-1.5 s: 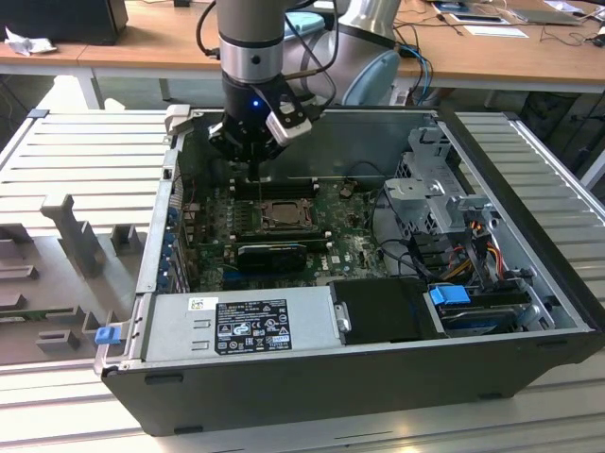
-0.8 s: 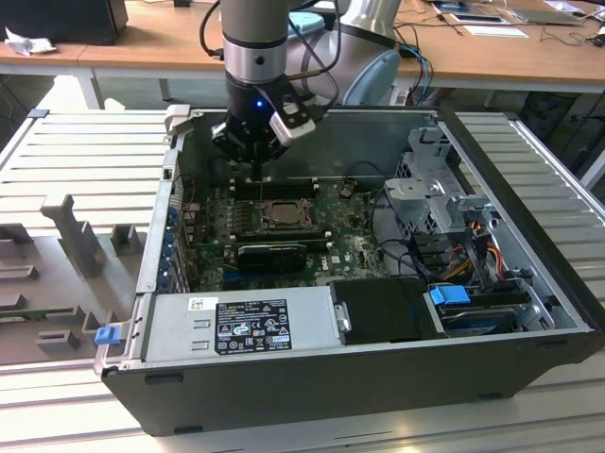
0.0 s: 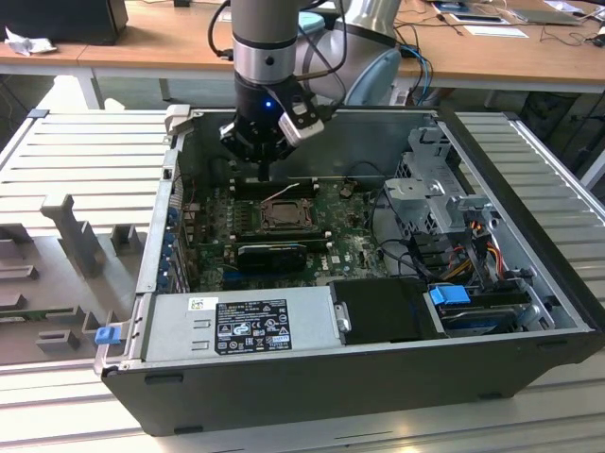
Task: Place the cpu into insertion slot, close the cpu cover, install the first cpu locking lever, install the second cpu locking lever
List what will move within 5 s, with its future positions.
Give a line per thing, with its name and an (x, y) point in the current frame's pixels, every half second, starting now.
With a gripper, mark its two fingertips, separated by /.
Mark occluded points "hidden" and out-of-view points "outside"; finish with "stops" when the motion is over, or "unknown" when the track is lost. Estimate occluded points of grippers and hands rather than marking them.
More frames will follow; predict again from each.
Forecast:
gripper: (264, 181)/(264, 181) (267, 181)/(267, 181) (268, 181)/(267, 181) (268, 181)/(267, 181) (268, 181)/(267, 181) (268, 188)/(268, 188) (273, 189)/(273, 189) (274, 187)/(274, 187) (279, 187)/(278, 187) (285, 188)/(285, 188) (289, 190)/(288, 190)

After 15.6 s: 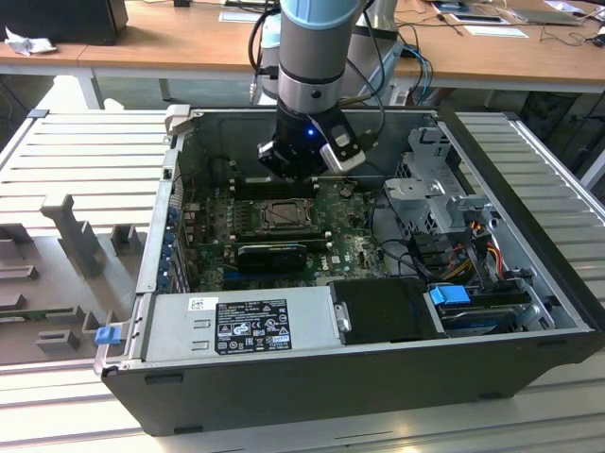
gripper: (298, 192)/(297, 192) (298, 191)/(297, 191) (298, 191)/(298, 191) (299, 194)/(298, 194) (299, 197)/(299, 197) (300, 201)/(299, 201) (300, 201)/(299, 201) (300, 202)/(300, 202) (301, 206)/(300, 206) (300, 213)/(299, 213) (300, 218)/(300, 219)

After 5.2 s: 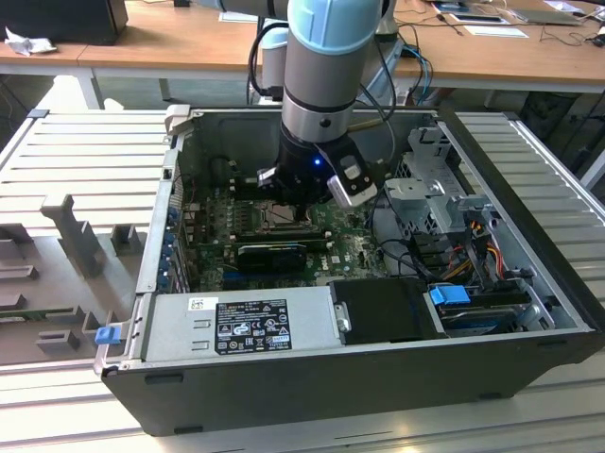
gripper: (300, 219)/(300, 219) (300, 223)/(300, 223) (301, 226)/(300, 226) (300, 228)/(299, 228) (295, 225)/(294, 225) (284, 225)/(283, 225) (275, 226)/(275, 226) (272, 228)/(271, 228) (268, 229)/(268, 229) (263, 230)/(263, 230) (262, 231)/(262, 231)

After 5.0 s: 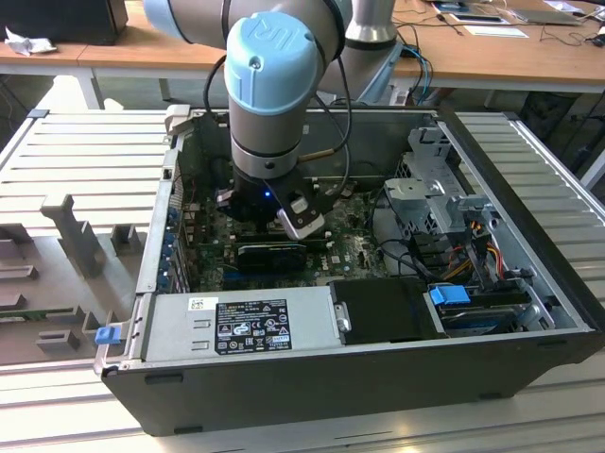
gripper: (262, 231)/(262, 231) (262, 229)/(262, 229) (261, 228)/(261, 228) (261, 225)/(260, 225) (261, 217)/(260, 217) (264, 210)/(264, 210) (280, 207)/(280, 207) (288, 212)/(288, 212) (289, 218)/(288, 218) (286, 218)/(285, 218) (281, 223)/(281, 223)

